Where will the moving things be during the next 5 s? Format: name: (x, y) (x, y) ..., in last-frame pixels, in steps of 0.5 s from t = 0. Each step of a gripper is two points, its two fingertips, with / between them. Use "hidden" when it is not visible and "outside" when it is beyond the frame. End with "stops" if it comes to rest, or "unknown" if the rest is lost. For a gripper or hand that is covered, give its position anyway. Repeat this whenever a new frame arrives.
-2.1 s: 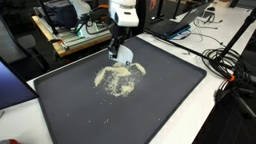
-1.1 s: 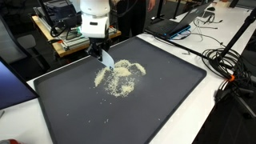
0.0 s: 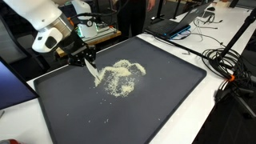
white plastic scraper: (92, 70) (88, 73) (85, 73) (83, 72) (82, 71) (81, 71) (81, 69) (84, 70) (87, 70) (89, 72) (89, 77)
gripper: (93, 68)/(94, 68) (92, 71)/(92, 71) (90, 72)/(90, 71) (87, 70)/(88, 70) (86, 69)/(86, 69) (85, 69)/(85, 69) (83, 68)/(83, 68) (86, 69)/(86, 69) (87, 70)/(88, 70) (88, 71)/(89, 71) (88, 77)/(89, 77)

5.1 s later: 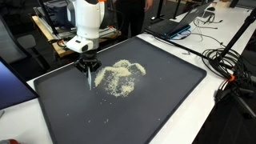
white plastic scraper: (89, 78) (90, 81) (91, 82) (90, 83) (90, 82) (94, 81) (102, 75) (111, 67) (119, 60) (122, 53) (124, 47)
gripper: (88, 77)/(89, 77) (87, 80)/(88, 80) (88, 81)/(89, 81) (86, 82)/(86, 82) (87, 81)/(87, 81) (91, 80)/(91, 80) (98, 75)/(98, 75) (108, 67)/(108, 67) (115, 61)/(116, 61) (119, 57)/(119, 57) (118, 52)/(118, 52)

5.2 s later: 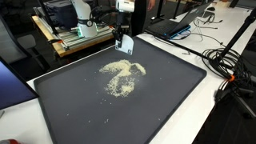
white plastic scraper: (124, 44) (129, 36) (133, 27) (137, 20) (140, 19) (143, 18) (140, 20) (139, 21) (139, 22) (143, 24) (143, 29)
gripper: (120, 48)/(120, 48) (127, 34)/(127, 34) (131, 26)/(131, 26) (134, 25)/(134, 25) (140, 20)/(140, 20) (140, 22)/(140, 22) (137, 23)/(137, 23) (134, 23)/(133, 23) (135, 23)/(135, 23) (139, 27)/(139, 27) (143, 32)/(143, 31)

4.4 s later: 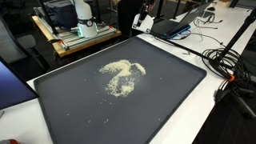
white plastic scraper: (143, 23) (143, 28) (144, 32) (142, 35) (138, 40) (129, 49) (115, 60) (108, 65) (100, 70) (93, 72) (89, 68)
gripper: (138, 26)/(138, 26) (143, 30)/(143, 30) (141, 36)/(141, 36) (135, 41)/(136, 40) (134, 41)/(135, 41) (123, 53)/(124, 53) (115, 61)/(115, 61) (111, 66)/(112, 66) (103, 70)/(104, 70) (98, 70)/(98, 70) (95, 66)/(95, 65)

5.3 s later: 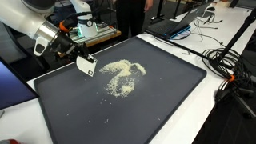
white plastic scraper: (86, 65) (84, 62) (85, 61) (85, 59) (91, 51) (97, 43) (104, 36) (116, 27) (128, 18) (127, 24) (127, 31)
gripper: (92, 63)/(92, 62) (89, 60)/(90, 60) (89, 59)/(90, 58) (88, 58)/(88, 57) (86, 57)/(87, 57) (89, 52)/(89, 51) (100, 41)/(101, 40) (110, 30)/(110, 29) (122, 26)/(122, 26) (121, 32)/(122, 32) (122, 39)/(122, 39)

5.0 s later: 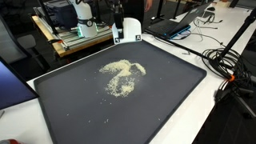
white plastic scraper: (127, 31) (121, 50) (112, 66) (105, 74) (104, 77) (104, 81) (103, 89) (102, 94) (104, 94) (107, 90) (115, 79)
gripper: (122, 39)/(122, 39) (115, 57)/(115, 56) (106, 69)/(107, 69) (98, 76)/(99, 76) (98, 78)/(99, 77) (100, 81)/(100, 81) (98, 89)/(98, 88) (97, 94)/(97, 94) (99, 95)/(99, 94) (102, 90)/(102, 90) (111, 80)/(111, 79)

